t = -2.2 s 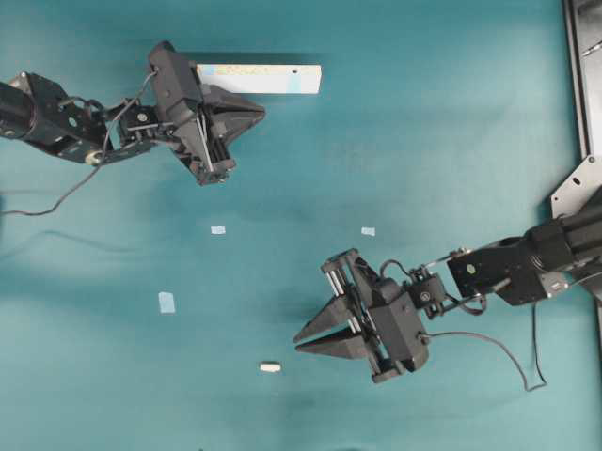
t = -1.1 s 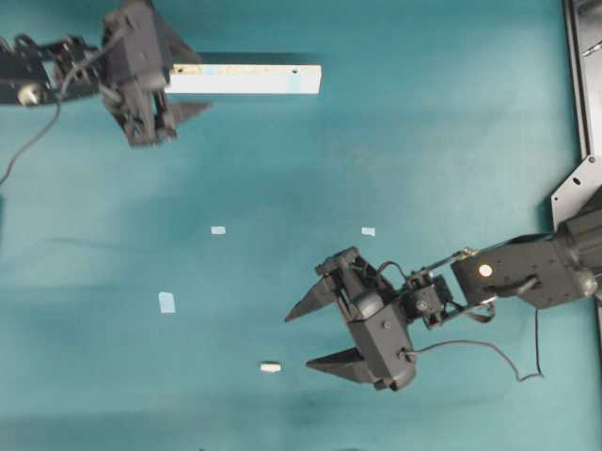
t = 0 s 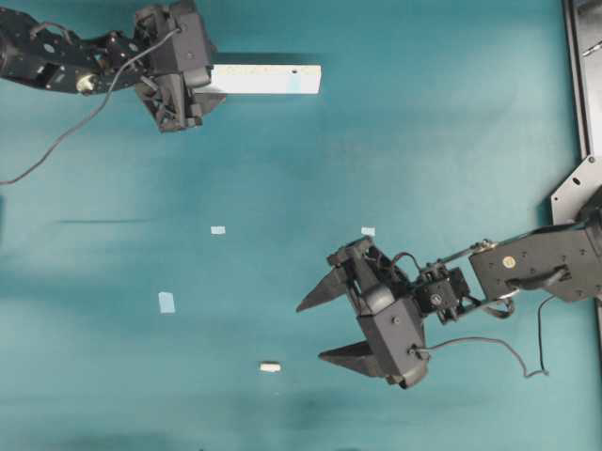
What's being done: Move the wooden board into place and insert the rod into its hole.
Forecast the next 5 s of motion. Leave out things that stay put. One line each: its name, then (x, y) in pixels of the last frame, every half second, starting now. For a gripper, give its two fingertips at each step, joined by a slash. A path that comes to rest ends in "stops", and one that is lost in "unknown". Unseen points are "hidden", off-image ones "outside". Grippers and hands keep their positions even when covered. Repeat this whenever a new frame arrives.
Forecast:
long white wooden board: (239, 79) (239, 83) (240, 81) (292, 143) (338, 195) (364, 208) (389, 221) (394, 225) stops
robot's left gripper: (213, 44)/(227, 101) (225, 75)/(229, 93) (226, 72)/(230, 89) (260, 120)/(263, 138) (337, 192)/(338, 211) (377, 205)/(378, 223) (383, 212)/(385, 229) (384, 211)/(387, 244) (370, 213)/(374, 245) (327, 210)/(330, 243) (331, 222)/(332, 254)
robot's right gripper: (326, 368)/(300, 307) (324, 360)/(300, 299) (327, 357)/(302, 291) (336, 333)/(313, 258) (348, 304)/(326, 227) (350, 302)/(328, 227) (349, 298)/(328, 223) (350, 298)/(329, 223) (351, 298)/(329, 223) (352, 298)/(331, 224) (353, 298)/(335, 223)

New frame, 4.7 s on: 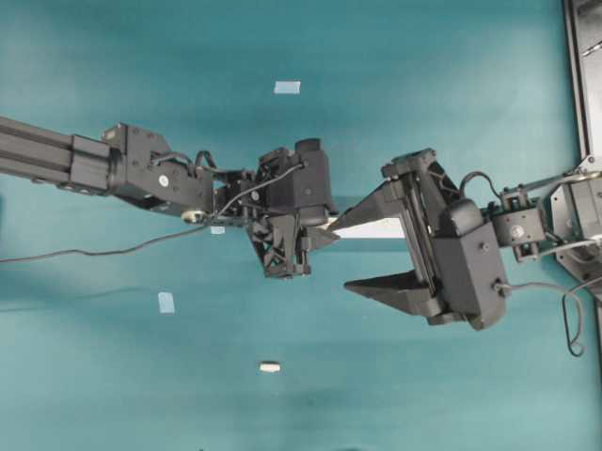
robot's left gripper: (335, 209)/(338, 242) (325, 222)/(326, 254) (331, 218)/(333, 250) stops
robot's right gripper: (353, 297)/(332, 223) (340, 322)/(320, 249) (284, 370)/(276, 303) (260, 394)/(266, 331) (256, 398)/(261, 338) (256, 390)/(260, 348) (256, 390)/(261, 349) (257, 390)/(262, 357) (256, 392)/(260, 365) (261, 383)/(262, 376) (243, 366)/(243, 358)

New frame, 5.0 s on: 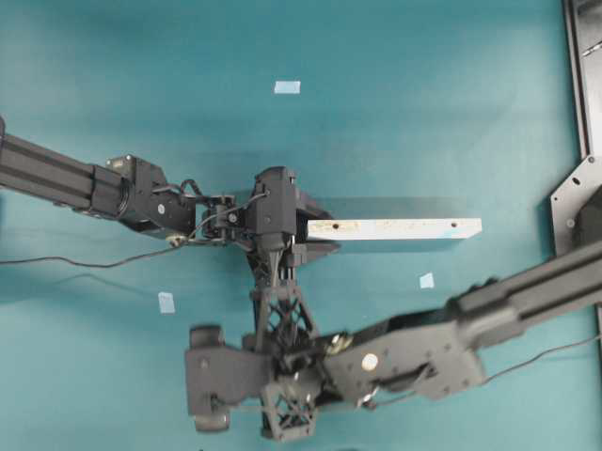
short wooden rod: hidden (234, 319) (255, 271) (322, 227) (351, 214) (355, 199) (345, 205) (333, 219) (329, 223) stops
robot's right gripper: (243, 366)/(244, 359) (225, 330)/(225, 322) (236, 287)/(235, 278) (330, 227)/(328, 218) (357, 220)/(356, 212) (356, 196)/(356, 189) (346, 209)/(345, 202) (331, 223)/(331, 216) (331, 226)/(330, 220) (331, 230)/(330, 224) (337, 230)/(336, 224)

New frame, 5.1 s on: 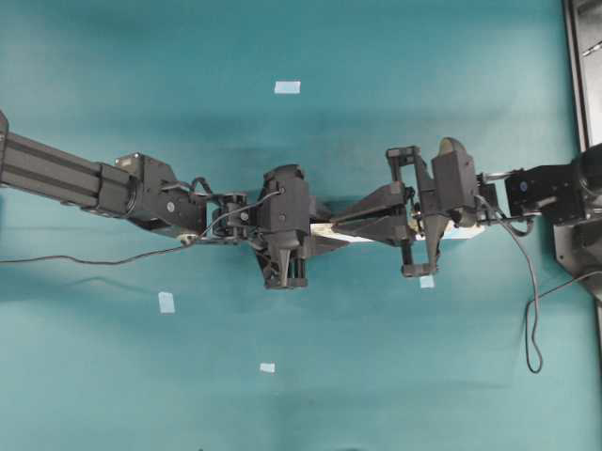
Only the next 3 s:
robot's right gripper: (340, 229)/(339, 222) (346, 237)/(345, 231) (352, 231)/(352, 225) (347, 231)/(347, 225) (346, 234)/(346, 228) (345, 234)/(345, 228) (368, 254)/(373, 200)

